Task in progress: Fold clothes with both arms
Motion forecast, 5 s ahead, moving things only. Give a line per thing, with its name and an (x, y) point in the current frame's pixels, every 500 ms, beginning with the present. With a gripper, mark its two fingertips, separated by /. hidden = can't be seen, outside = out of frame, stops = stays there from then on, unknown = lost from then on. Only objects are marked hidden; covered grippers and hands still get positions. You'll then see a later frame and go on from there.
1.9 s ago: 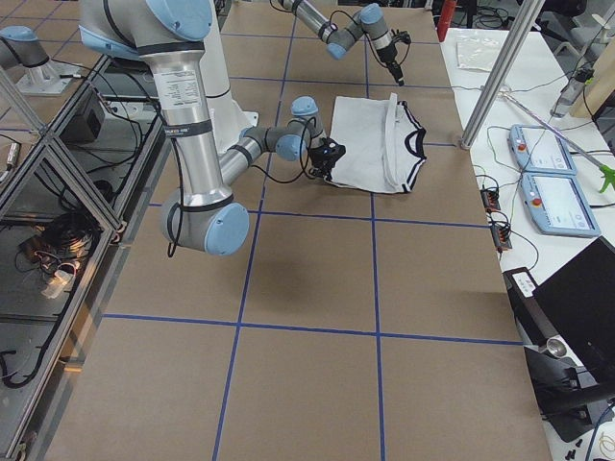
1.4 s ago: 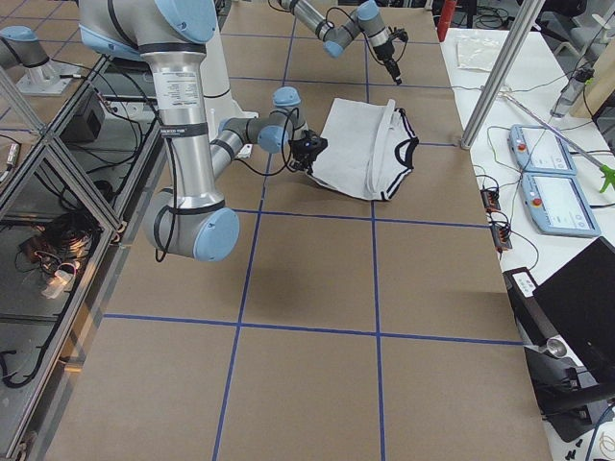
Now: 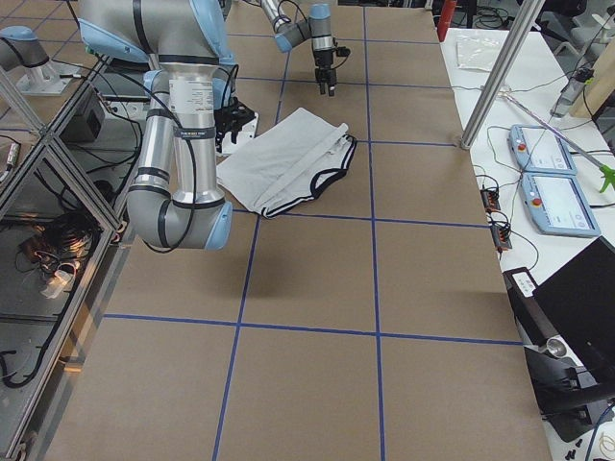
grey shirt with black trim: (285, 163) (285, 163) (285, 163) (285, 163) (290, 160) (300, 154) (322, 149) (344, 144) (355, 141) stops
robot's left gripper: (322, 96)/(330, 98) (304, 103)/(312, 106) (298, 108)/(306, 111) (299, 111)/(303, 113) (310, 108)/(310, 108) (345, 103)/(345, 103) (399, 100)/(399, 100) (415, 104)/(416, 104) (400, 90)/(406, 92) (386, 80)/(393, 81) (383, 80)/(390, 81)
robot's right gripper: (235, 144)/(222, 152) (286, 125)/(267, 138) (300, 123)/(282, 136) (300, 124)/(282, 137) (301, 124)/(282, 137) (302, 125)/(283, 138) (302, 125)/(283, 138) (302, 126)/(284, 138) (306, 123)/(292, 137) (306, 127)/(304, 141) (305, 130)/(310, 142)

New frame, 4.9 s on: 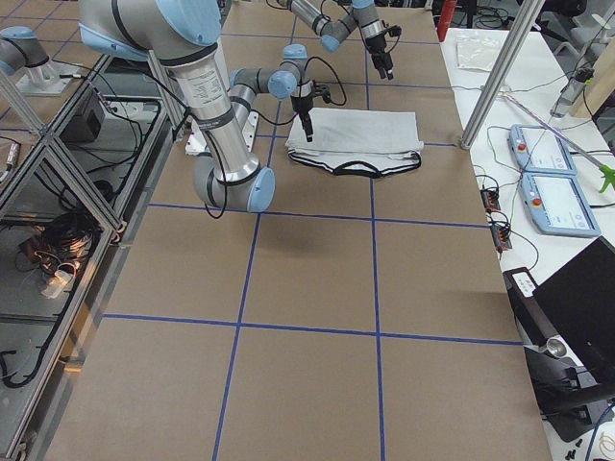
robot's right gripper: (305, 130)/(310, 142) (305, 132)/(311, 143) (302, 138)/(309, 147) (298, 141)/(305, 150) (299, 147)/(307, 156) (300, 155)/(308, 165) (302, 140)/(301, 154) (299, 138)/(288, 152) (299, 144)/(284, 156) (297, 148)/(284, 157) (291, 152)/(290, 153)

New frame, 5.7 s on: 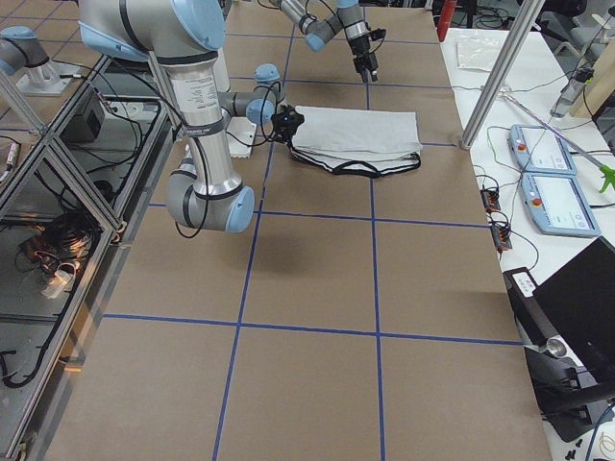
grey shirt with black trim: (355, 141) (353, 141) (352, 141) (352, 141) (350, 141) (346, 140) (341, 139) (346, 140) (351, 141) (356, 142) (361, 142)
robot's left gripper: (367, 83)/(375, 82) (322, 94)/(331, 94) (299, 105)/(307, 106) (293, 109)/(300, 111) (293, 111)/(295, 112) (293, 111)/(293, 111) (282, 105)/(282, 105) (283, 91)/(283, 91) (313, 85)/(313, 85) (347, 88)/(347, 88) (372, 95)/(372, 95)
robot's right gripper: (290, 146)/(290, 147) (288, 145)/(288, 146) (287, 146)/(287, 146) (287, 146)/(286, 146) (287, 145)/(286, 146) (285, 145)/(284, 146) (276, 142)/(275, 142) (285, 131)/(284, 132) (324, 127)/(323, 128) (358, 131)/(357, 132) (380, 140)/(380, 140)

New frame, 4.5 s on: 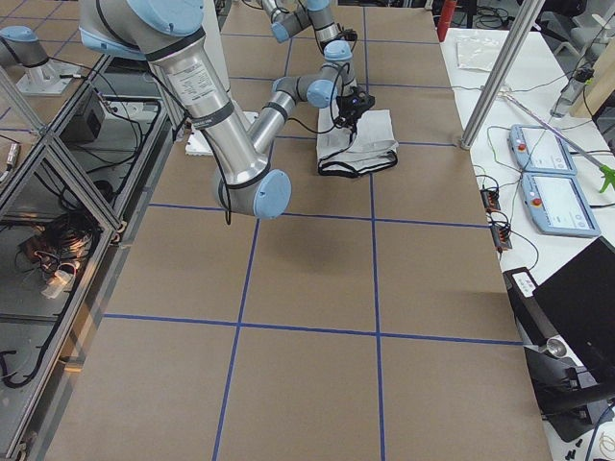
robot's left gripper: (344, 88)/(344, 88) (370, 94)/(370, 94) (388, 91)/(393, 94) (389, 87)/(395, 91) (380, 71)/(380, 76) (378, 43)/(374, 49) (376, 17)/(369, 24) outside/(367, 9) outside outside outside
robot's right gripper: (355, 131)/(354, 132) (379, 139)/(378, 140) (402, 143)/(396, 149) (416, 150)/(405, 167) (407, 182)/(401, 202) (395, 204)/(395, 227) (385, 234)/(387, 261) (363, 250)/(364, 279) stops

